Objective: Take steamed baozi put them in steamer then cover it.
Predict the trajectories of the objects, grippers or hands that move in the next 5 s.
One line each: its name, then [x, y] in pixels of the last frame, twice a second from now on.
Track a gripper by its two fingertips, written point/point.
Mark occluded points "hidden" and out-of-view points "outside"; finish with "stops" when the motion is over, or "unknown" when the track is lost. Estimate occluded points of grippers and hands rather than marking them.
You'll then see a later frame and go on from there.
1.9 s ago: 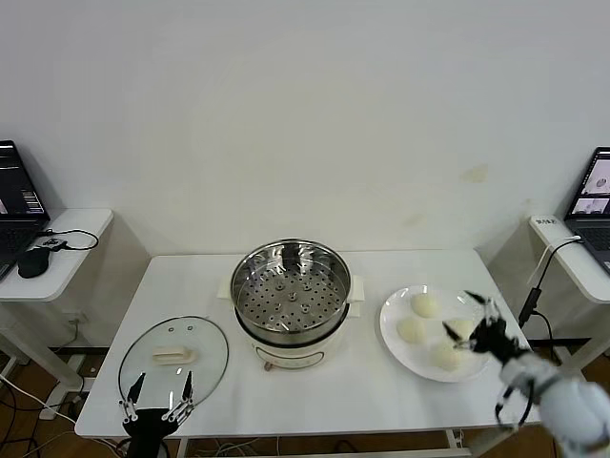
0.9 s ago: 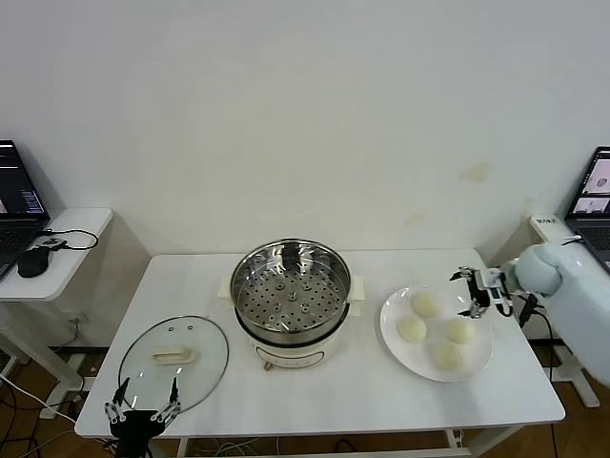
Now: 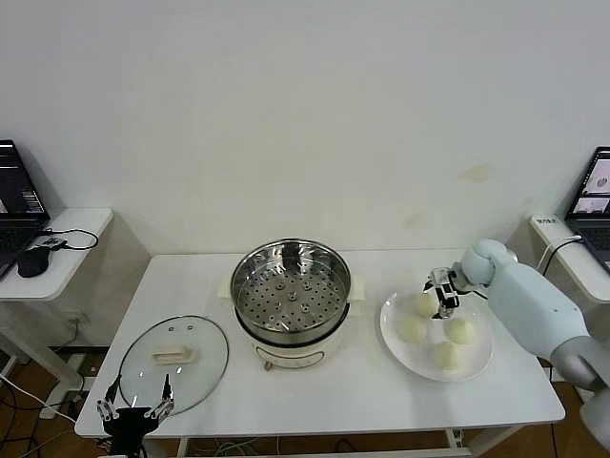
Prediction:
white steamed baozi: [425, 305] [425, 302] [423, 280] [391, 239] [331, 239] [312, 250] [293, 262] [287, 264] stops
robot's left gripper: [120, 377]/[167, 376] [117, 378]/[164, 376] [119, 373]/[167, 372] [114, 368]/[162, 367] [108, 364]/[156, 362] [109, 363]/[157, 360] [109, 364]/[157, 361] [108, 361]/[157, 359] [111, 355]/[161, 353] [116, 361]/[165, 361] [108, 365]/[157, 364]
robot's right gripper: [425, 292]/[432, 317] [427, 294]/[431, 310] [425, 261]/[431, 283] [373, 221]/[382, 244] [304, 235]/[321, 255] [280, 254]/[300, 266] [280, 256]/[304, 267] [285, 236]/[314, 255] [355, 235]/[373, 267] [414, 284]/[426, 319] [418, 306]/[429, 339]

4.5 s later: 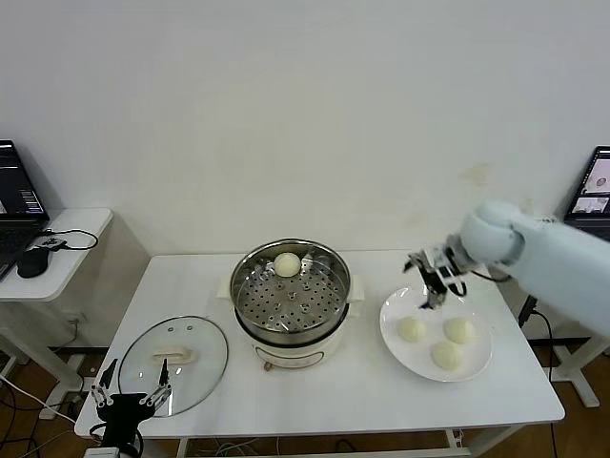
white steamed baozi: [412, 329] [412, 329] [412, 329] [412, 328] [412, 312] [383, 274] [326, 258] [282, 277] [264, 286] [262, 288] [260, 290]
robot's left gripper: [116, 361]/[165, 361] [108, 365]/[157, 364] [106, 365]/[154, 364] [105, 365]/[154, 364] [103, 362]/[152, 361] [105, 356]/[154, 356] [91, 353]/[142, 351] [89, 352]/[139, 349] [90, 351]/[141, 348] [94, 349]/[144, 347] [97, 355]/[147, 354]
robot's right gripper: [414, 284]/[426, 319] [418, 306]/[429, 339] [412, 315]/[421, 343] [412, 320]/[418, 340] [417, 304]/[421, 322] [380, 247]/[384, 267] [302, 250]/[305, 270] [272, 272]/[273, 292] [264, 273]/[263, 301] [301, 250]/[308, 284] [389, 263]/[402, 298]

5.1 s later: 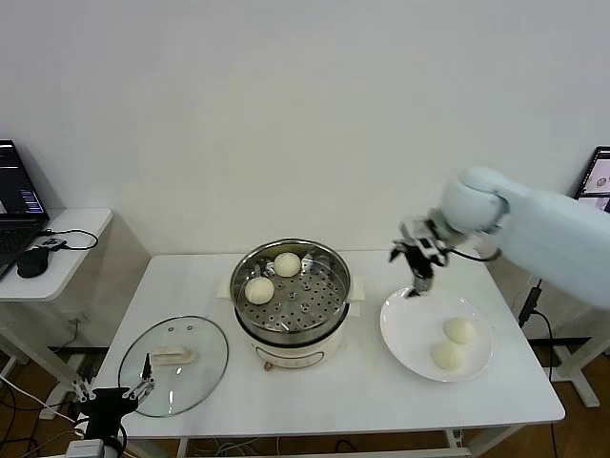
white steamed baozi: [447, 355] [447, 355] [447, 355] [447, 355] [449, 349] [440, 319] [387, 311] [333, 304] [291, 300] [293, 311] [294, 313]
robot's left gripper: [97, 356]/[147, 355] [99, 363]/[148, 362] [96, 366]/[145, 364] [93, 366]/[143, 364] [93, 366]/[142, 364] [93, 359]/[143, 358] [87, 356]/[137, 354] [78, 356]/[130, 353] [78, 355]/[129, 351] [78, 357]/[129, 353] [73, 356]/[125, 352]
robot's right gripper: [404, 272]/[417, 307] [446, 322]/[460, 357] [450, 335]/[464, 370] [444, 342]/[455, 371] [446, 338]/[454, 362] [433, 303]/[440, 326] [375, 246]/[384, 270] [301, 263]/[315, 285] [282, 296]/[301, 314] [281, 301]/[307, 320] [287, 268]/[315, 294]

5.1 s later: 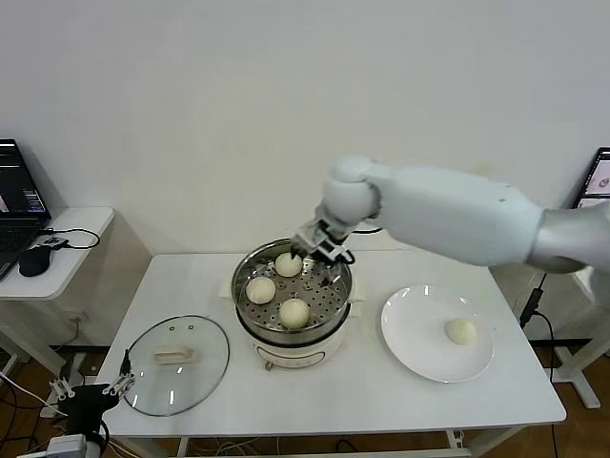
white steamed baozi: [459, 331] [459, 331] [459, 331] [459, 331] [459, 331] [460, 328] [462, 323] [422, 267] [337, 250] [313, 280] [317, 281]
robot's left gripper: [74, 355]/[126, 351] [84, 351]/[135, 350] [87, 355]/[138, 354] [85, 359]/[135, 357] [83, 361]/[133, 359] [83, 362]/[133, 360] [84, 358]/[134, 356] [90, 352]/[140, 351] stops
robot's right gripper: [298, 259]/[323, 288] [387, 261]/[402, 296] [453, 294]/[464, 328] [467, 307]/[476, 340] [461, 312]/[469, 343] [460, 321]/[465, 344] [462, 315]/[466, 337] [423, 259]/[427, 283] [342, 239]/[345, 264] [315, 267]/[318, 290] [319, 268]/[322, 293]

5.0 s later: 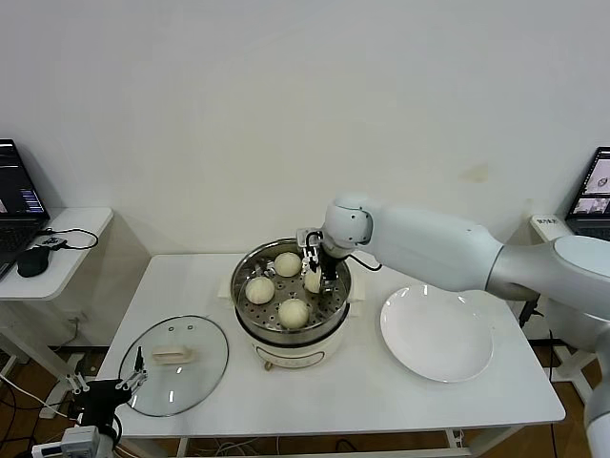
glass lid with cream handle: [173, 365] [173, 365] [173, 365] [173, 365] [173, 365] [173, 365] [173, 365] [173, 365] [173, 365] [167, 362] [152, 355]
robot's left gripper: [90, 351]/[139, 348] [93, 350]/[142, 348] [102, 355]/[150, 352] [107, 355]/[155, 355] [112, 344]/[149, 359] [144, 346]/[163, 368] [159, 335]/[172, 358] [156, 323]/[168, 346] [161, 323]/[169, 340] [166, 333]/[168, 337] [148, 324]/[150, 326]
robot's right gripper: [319, 268]/[322, 293] [324, 249]/[324, 283] [340, 236]/[323, 268] [394, 254]/[361, 274] [478, 300]/[438, 305] [507, 337]/[465, 337] [512, 354]/[470, 352] [507, 362]/[466, 361] [502, 366]/[462, 366] [499, 367]/[459, 368] [488, 368]/[448, 371]

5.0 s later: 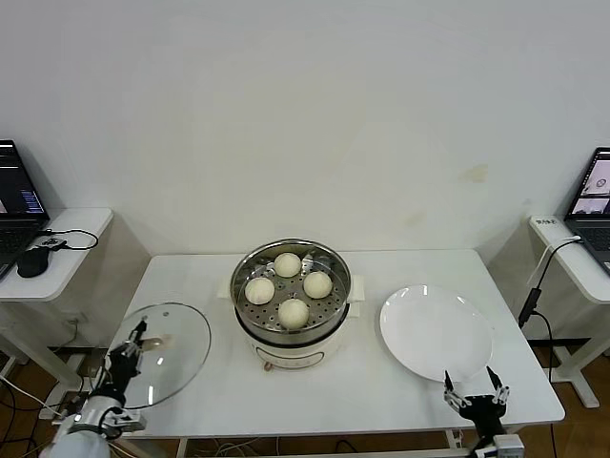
glass lid with cream handle: [152, 355] [135, 309] [191, 297] [247, 284] [280, 281] [289, 283] stops
robot's left gripper: [148, 324]/[150, 326] [124, 278]/[126, 280] [193, 259]/[194, 261] [246, 245]/[247, 248] [276, 239]/[277, 242] [285, 245]/[286, 248] [288, 248]/[288, 251] [285, 244]/[287, 256] [267, 249]/[278, 276] [197, 291]/[237, 311] [152, 360]/[197, 361]
robot's right gripper: [488, 368]/[448, 371] [482, 366]/[442, 370] [480, 366]/[441, 371] [467, 369]/[429, 375] [462, 373]/[424, 379] [460, 376]/[422, 383] [457, 378]/[420, 385] [455, 378]/[419, 386] [458, 379]/[422, 386] [453, 371]/[415, 379] [436, 374]/[399, 384]

